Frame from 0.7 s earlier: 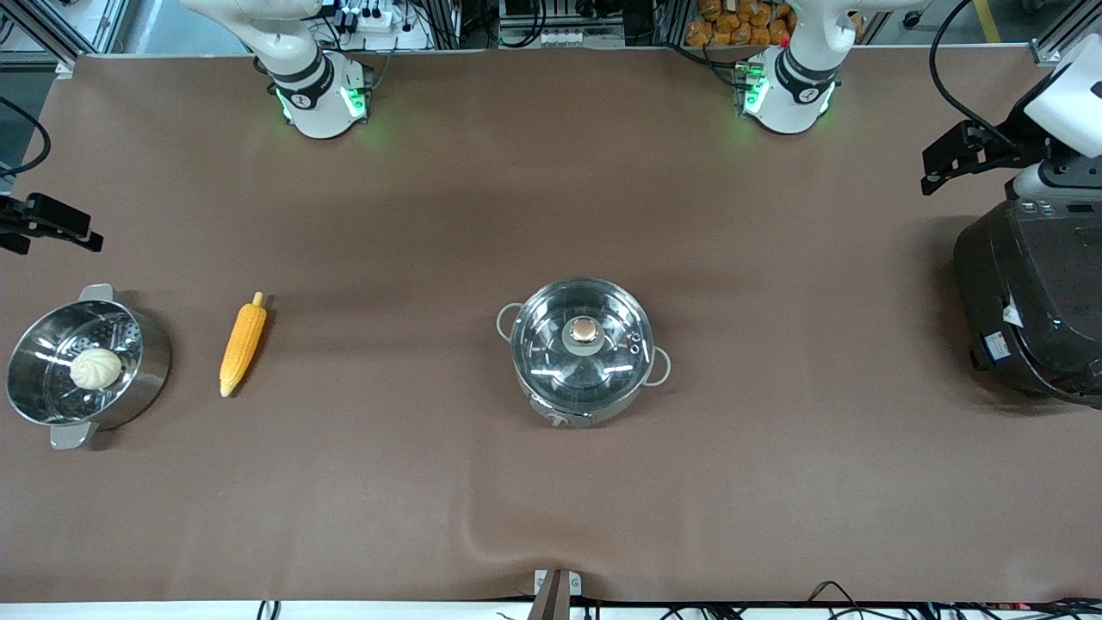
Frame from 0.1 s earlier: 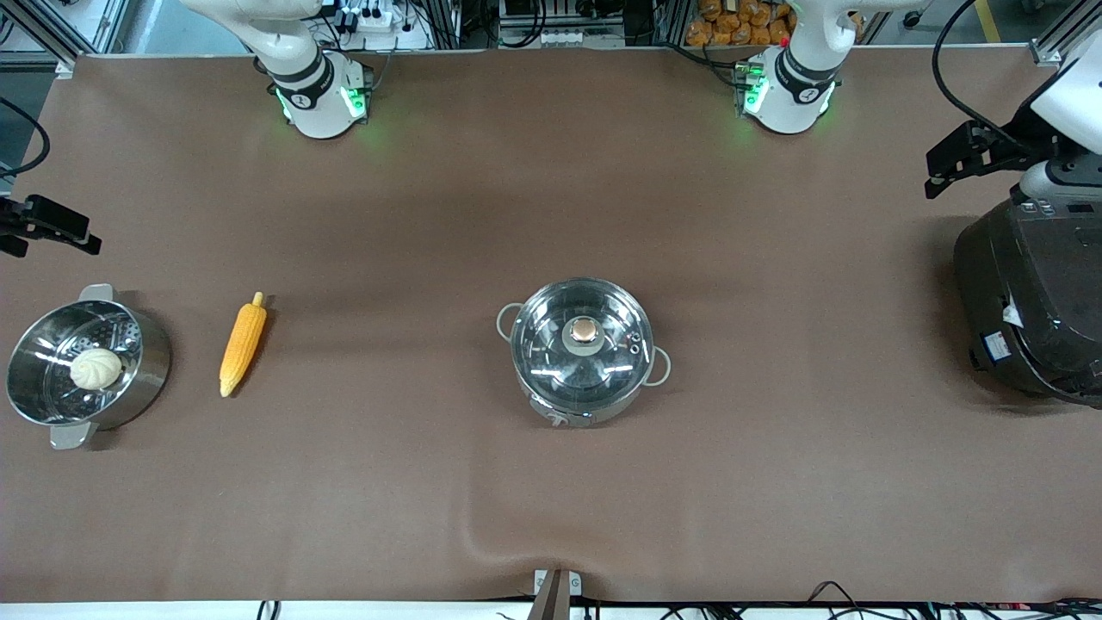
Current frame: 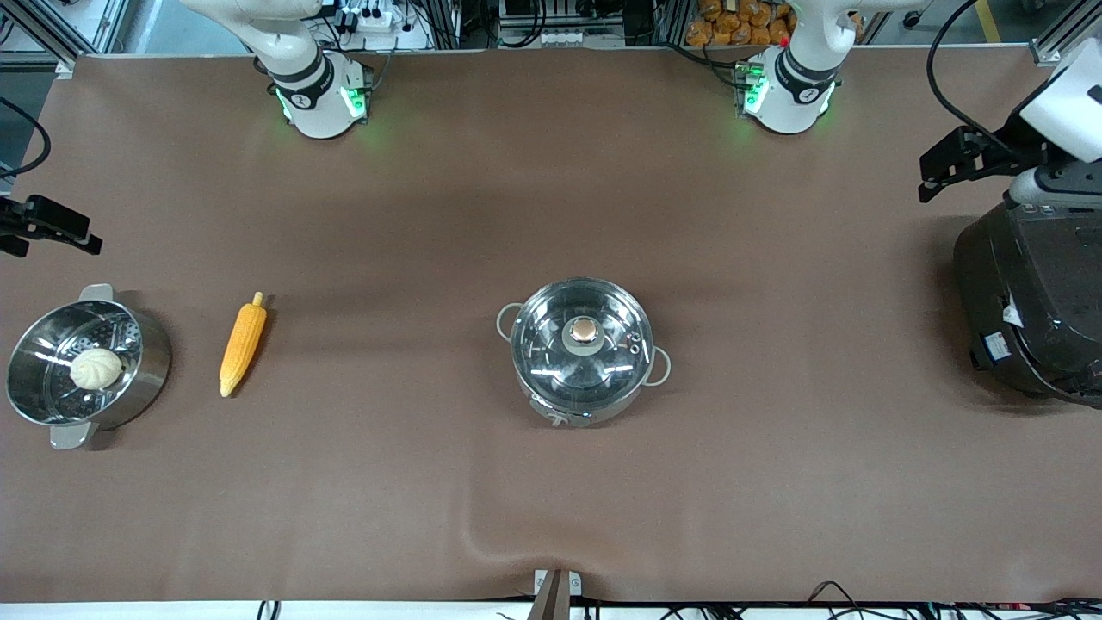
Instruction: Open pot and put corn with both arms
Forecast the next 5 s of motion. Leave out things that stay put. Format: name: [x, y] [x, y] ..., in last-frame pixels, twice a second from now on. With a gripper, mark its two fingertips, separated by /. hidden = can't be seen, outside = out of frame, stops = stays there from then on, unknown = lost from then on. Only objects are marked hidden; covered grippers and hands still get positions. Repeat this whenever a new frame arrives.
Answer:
yellow corn cob: [243, 344] [243, 344] [243, 344] [243, 344] [241, 344] [235, 352] [252, 364] [345, 356] [497, 333] [566, 335] [563, 343]
glass lid with knob: [584, 341] [584, 341] [584, 341] [584, 341] [584, 341] [585, 343] [609, 347] [709, 373] [776, 400] [766, 403] [763, 403]
robot's left gripper: [921, 198]/[999, 204] [813, 249]/[882, 257] [625, 317]/[683, 324] [557, 333]/[609, 342] [550, 333]/[601, 342] [570, 330]/[600, 334] [577, 325]/[605, 328] [700, 365]/[731, 360] [789, 396]/[815, 386] [759, 401]/[783, 394] [765, 406]/[813, 391]
robot's right gripper: [32, 251]/[98, 249] [80, 287]/[140, 287] [170, 326]/[218, 326] [200, 327]/[244, 330] [224, 325]/[255, 329] [233, 336]/[253, 337] [222, 345]/[244, 342] [329, 342]/[349, 339] [520, 306]/[540, 306] [554, 321]/[580, 321] [493, 328]/[546, 335]

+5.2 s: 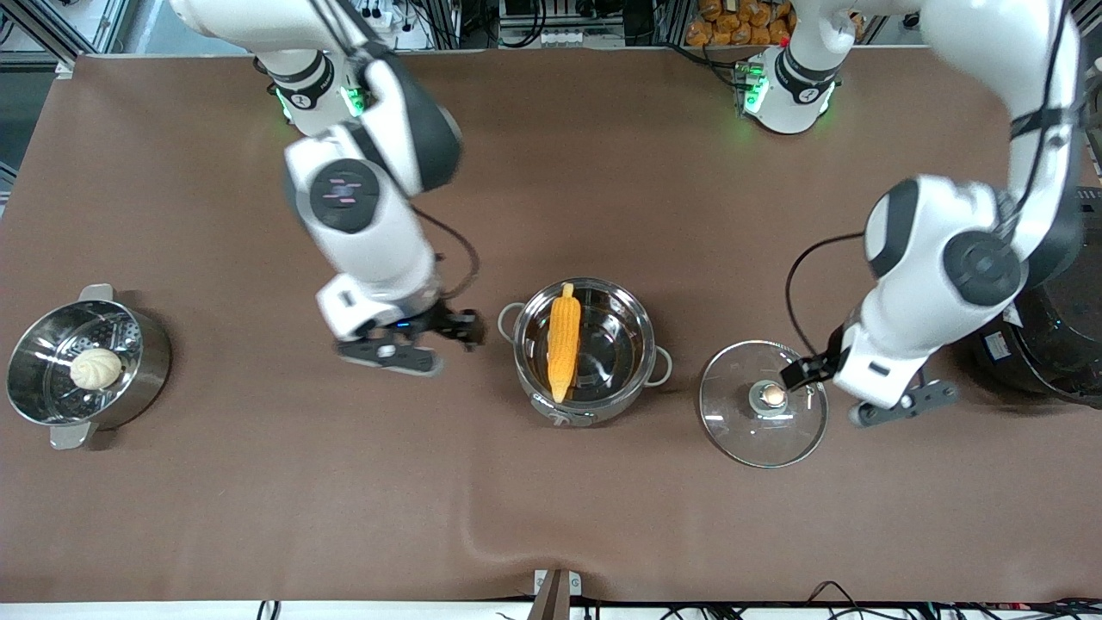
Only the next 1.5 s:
robot's left gripper: [791, 387]/[845, 371] [847, 275]/[915, 264] [869, 206]/[946, 214] [910, 205]/[989, 212]
robot's right gripper: [414, 335]/[470, 345] [209, 331]/[272, 337] [70, 279]/[136, 285] [46, 238]/[114, 242]

